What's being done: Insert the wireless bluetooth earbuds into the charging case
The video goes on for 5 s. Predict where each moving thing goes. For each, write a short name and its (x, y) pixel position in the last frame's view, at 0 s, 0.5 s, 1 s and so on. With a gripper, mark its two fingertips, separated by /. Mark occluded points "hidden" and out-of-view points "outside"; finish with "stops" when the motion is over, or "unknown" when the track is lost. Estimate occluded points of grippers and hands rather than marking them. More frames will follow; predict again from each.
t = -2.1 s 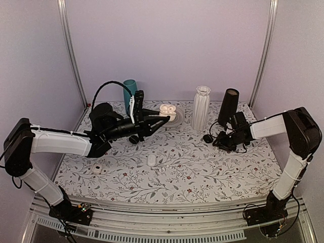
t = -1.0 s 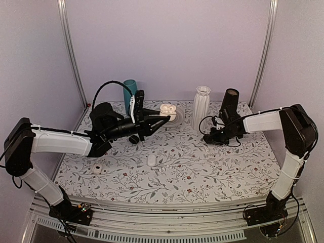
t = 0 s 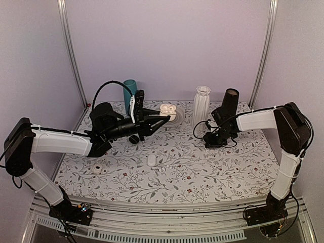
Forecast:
robot's right gripper: (206, 146)/(208, 146) (205, 146)/(207, 146) (206, 147)/(208, 147) (208, 146)/(209, 146) (210, 144)/(213, 144) (205, 143)/(208, 143) (204, 147)/(209, 148) (204, 150)/(210, 151) (202, 153)/(209, 154) (203, 152)/(209, 153) (203, 151)/(209, 151)

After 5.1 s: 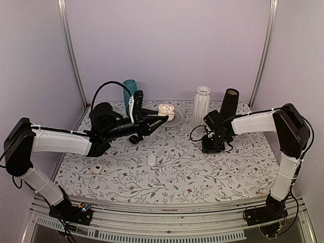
white open charging case: (166, 112) (166, 112) (166, 112) (166, 112) (166, 112) (165, 113) (164, 115) (163, 117) (167, 117) (170, 117) (171, 118)
white earbud: (206, 154) (206, 154) (206, 154) (206, 154) (206, 154) (203, 143) (200, 129) (196, 115) (184, 108) (173, 109) (168, 113)
robot's left gripper: (164, 115)/(165, 118) (164, 114)/(165, 118) (164, 114)/(165, 117) (164, 114)/(165, 117) (164, 114)/(165, 117) (163, 115)/(164, 118) (160, 116)/(161, 119) (161, 120)/(163, 122) (166, 119)/(167, 122) (169, 121)/(171, 124) (171, 119)/(172, 122)
robot's right gripper: (203, 151)/(209, 151) (203, 150)/(209, 150) (204, 151)/(209, 150) (203, 151)/(209, 150) (204, 151)/(207, 150) (203, 147)/(205, 147) (200, 128)/(203, 128) (196, 112)/(198, 113) (184, 102)/(186, 102) (171, 105)/(172, 105) (167, 109)/(169, 108)

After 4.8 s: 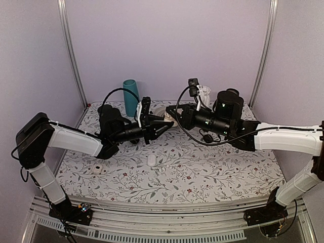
white open charging case: (171, 118) (172, 116) (172, 116) (172, 114) (171, 113) (171, 111) stops
robot's left gripper: (170, 121)/(171, 124) (172, 119)/(173, 122) (172, 119)/(173, 122) (172, 117)/(173, 120) (172, 116)/(173, 119) (171, 115)/(173, 118) (171, 114)/(173, 117) (170, 112)/(172, 115) stops
robot's right gripper: (167, 109)/(169, 109) (167, 108)/(169, 107) (168, 106)/(170, 106) stops

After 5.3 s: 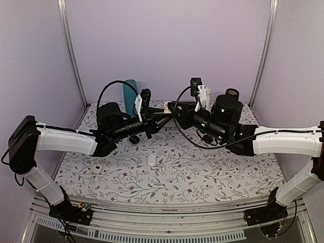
white open charging case: (170, 110) (169, 107) (169, 106) (169, 107) (167, 108) stops
white earbud: (168, 108) (166, 105) (166, 104) (166, 105) (164, 106) stops
robot's left gripper: (169, 112)/(171, 115) (169, 111)/(171, 114) (167, 107)/(169, 110) (167, 109)/(169, 112) (165, 111)/(166, 114) stops
robot's right gripper: (168, 106)/(171, 105) (167, 109)/(173, 107) (180, 103)/(187, 103) (198, 103)/(205, 105) (211, 127)/(218, 130) (207, 140)/(214, 141) (207, 145)/(214, 146) (205, 145)/(211, 145) stops

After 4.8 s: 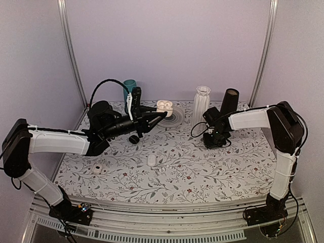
white earbud: (207, 148) (207, 148) (207, 148) (206, 145) (202, 125) (195, 107) (187, 100) (176, 102) (169, 105) stops
robot's right gripper: (207, 146)/(212, 146) (206, 146)/(211, 145) (207, 146)/(210, 145) (205, 144)/(208, 144) (202, 119)/(204, 119) (194, 103)/(197, 103) (185, 95)/(187, 95) (173, 98)/(175, 97) (167, 102)/(169, 101) stops

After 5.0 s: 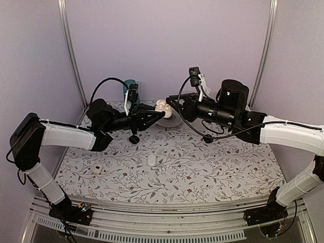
white open charging case: (164, 109) (163, 108) (163, 107) (163, 106) (163, 106) (162, 105) stops
robot's left gripper: (163, 112)/(163, 115) (163, 111)/(163, 114) (162, 109)/(162, 112) (162, 109)/(162, 112) (162, 109)/(162, 112) (162, 109)/(162, 112) (162, 108)/(161, 111) stops
robot's right gripper: (167, 100)/(169, 100) (166, 100)/(168, 100) (166, 99)/(168, 98) (165, 99)/(168, 97) (165, 99)/(168, 97) (164, 99)/(168, 97) (164, 100)/(169, 98) (164, 101)/(170, 98) (167, 90)/(175, 88) (174, 91)/(180, 89) (172, 96)/(179, 93)

